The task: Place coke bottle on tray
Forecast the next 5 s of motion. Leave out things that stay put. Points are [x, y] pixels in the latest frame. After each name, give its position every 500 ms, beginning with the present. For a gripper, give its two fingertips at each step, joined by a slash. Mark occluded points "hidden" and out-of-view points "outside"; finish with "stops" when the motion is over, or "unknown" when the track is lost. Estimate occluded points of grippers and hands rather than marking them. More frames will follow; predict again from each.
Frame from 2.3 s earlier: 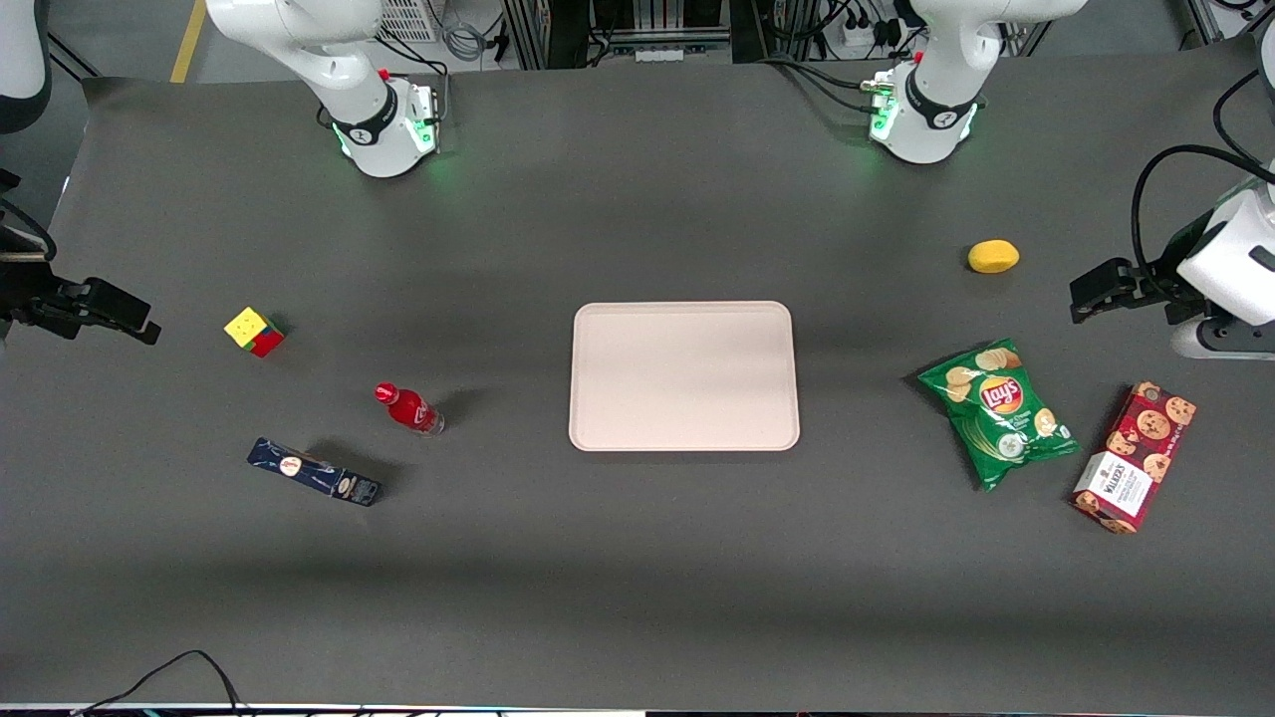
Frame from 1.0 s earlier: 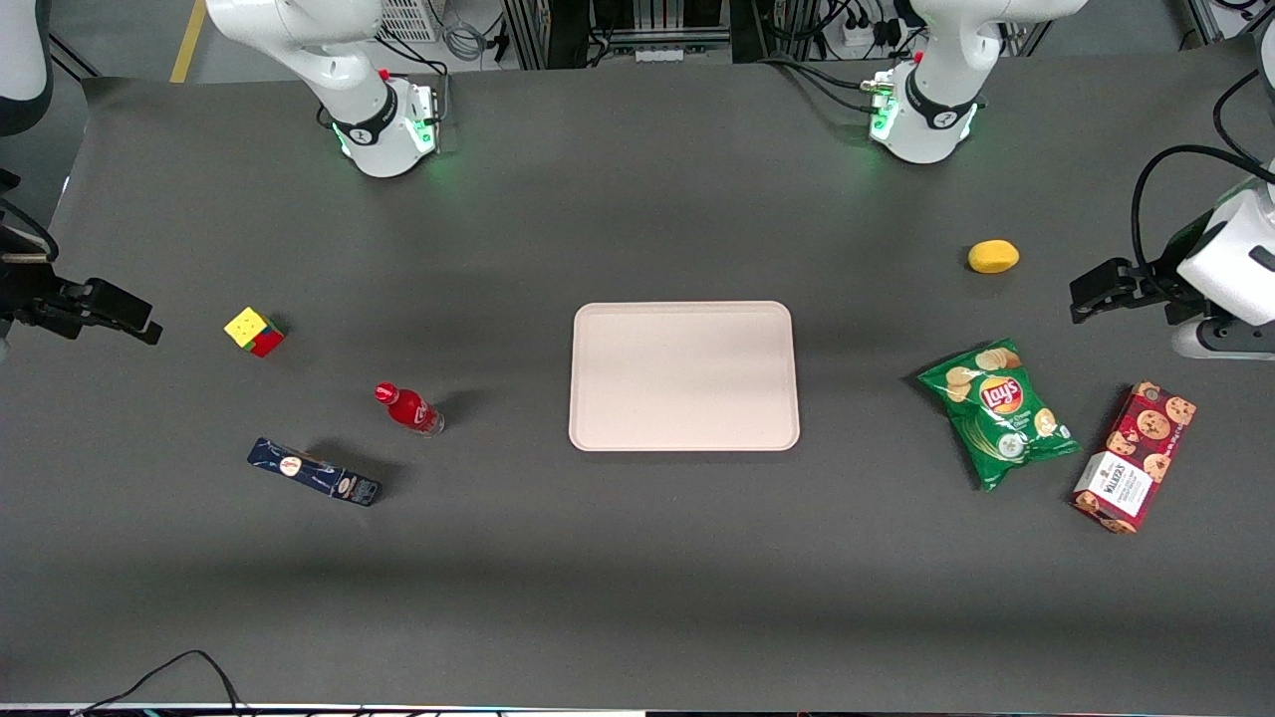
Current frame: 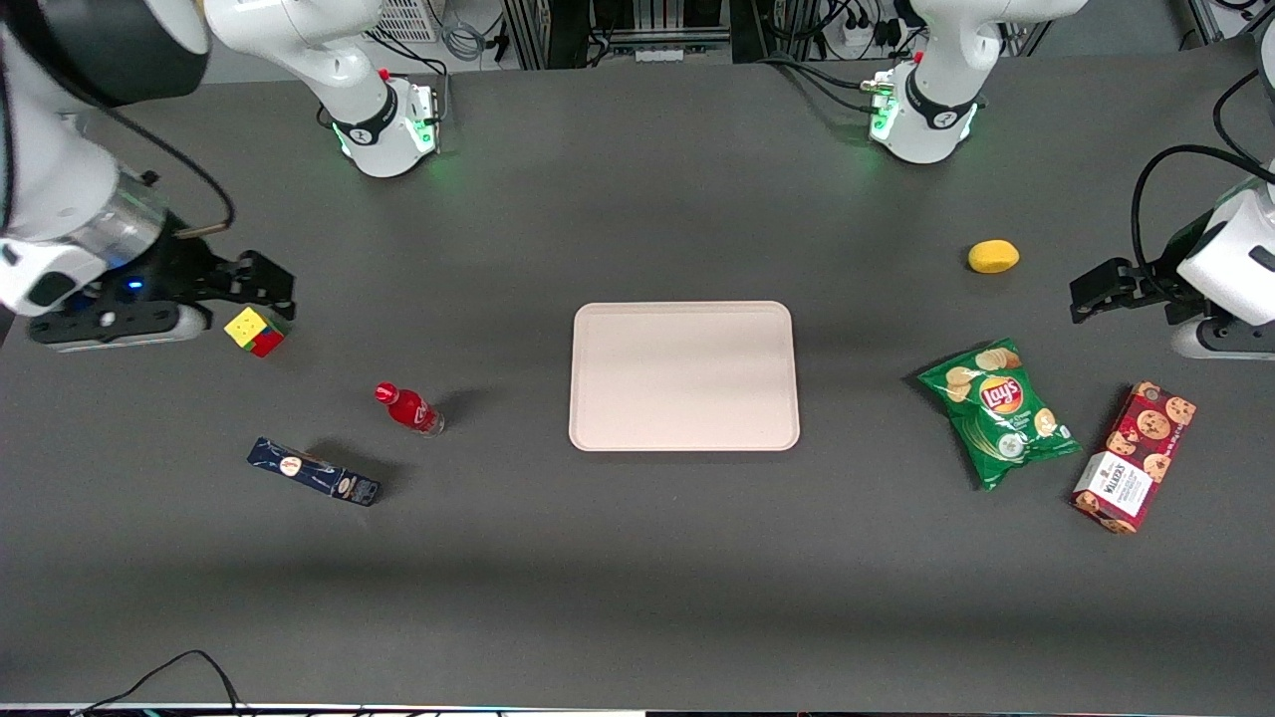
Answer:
gripper: [214, 323]/[290, 314] [287, 303]/[361, 292] [311, 344]/[380, 332] [331, 368]/[394, 355] [350, 392]/[410, 378] [364, 414]/[421, 399] [369, 415]/[426, 401] [373, 411]/[428, 397] [380, 410]/[423, 399] [388, 409]/[418, 402] [361, 394]/[394, 384]

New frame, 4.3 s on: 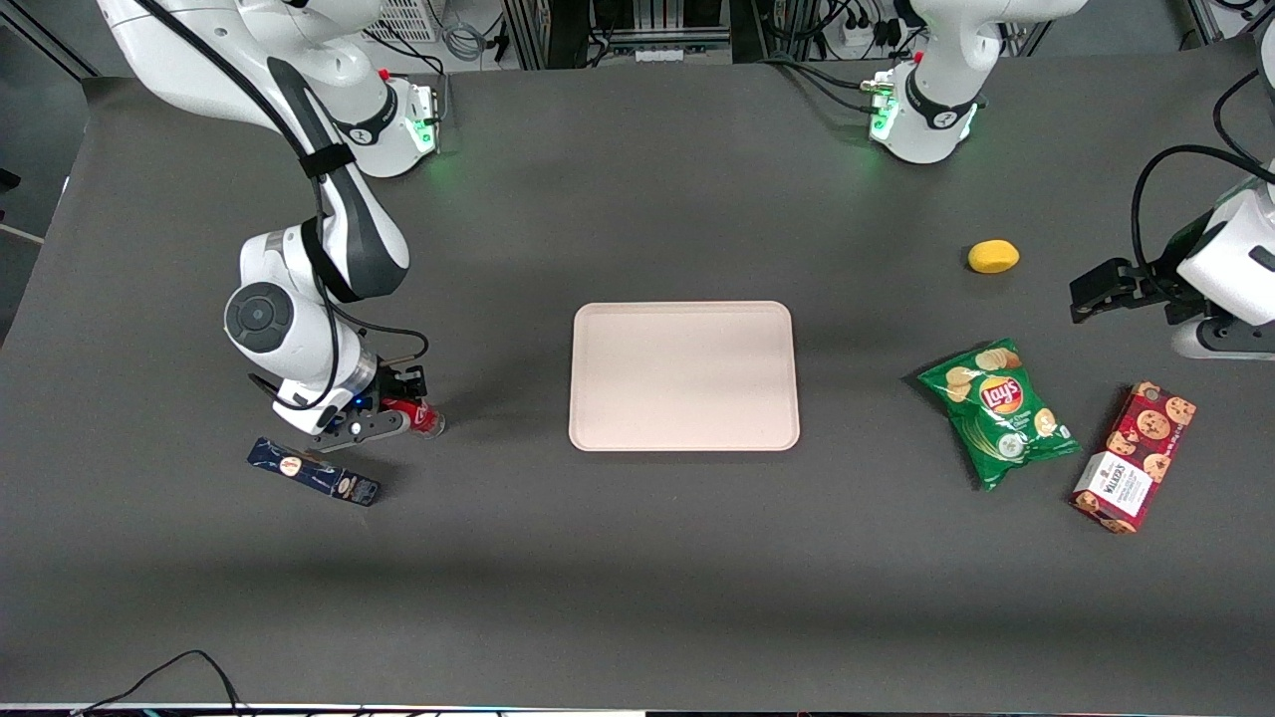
red coke bottle: [410, 408] [405, 399] [399, 390] [468, 363] [553, 355] [600, 371] stops
gripper: [388, 409]/[417, 402] [373, 398]/[405, 389] [346, 386]/[381, 376] [442, 348]/[478, 343] [547, 311]/[582, 312] [581, 363]/[613, 362] [585, 373]/[616, 373] [584, 374]/[617, 374] [572, 374]/[629, 374] [558, 368]/[620, 365] [393, 336]/[473, 323]

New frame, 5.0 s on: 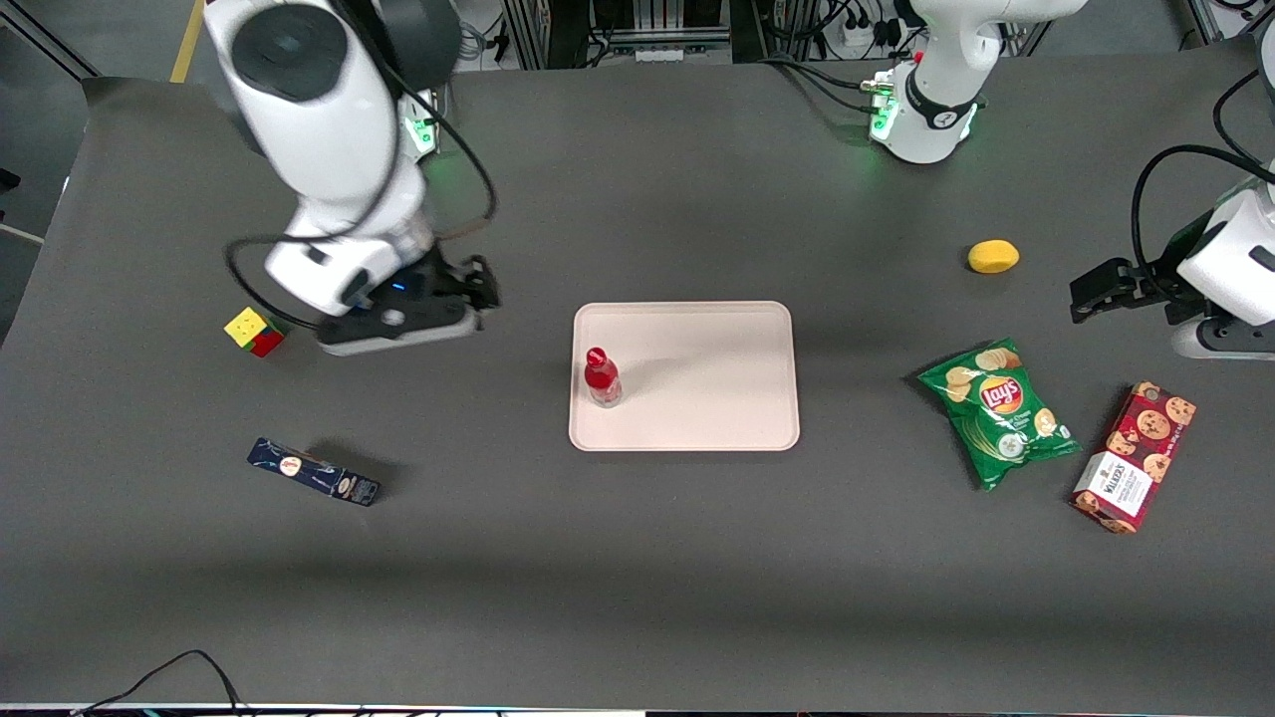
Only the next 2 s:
gripper: [395, 337]/[475, 324] [255, 309]/[340, 299] [144, 330]/[224, 335] [97, 329]/[169, 339] [86, 331]/[154, 339]

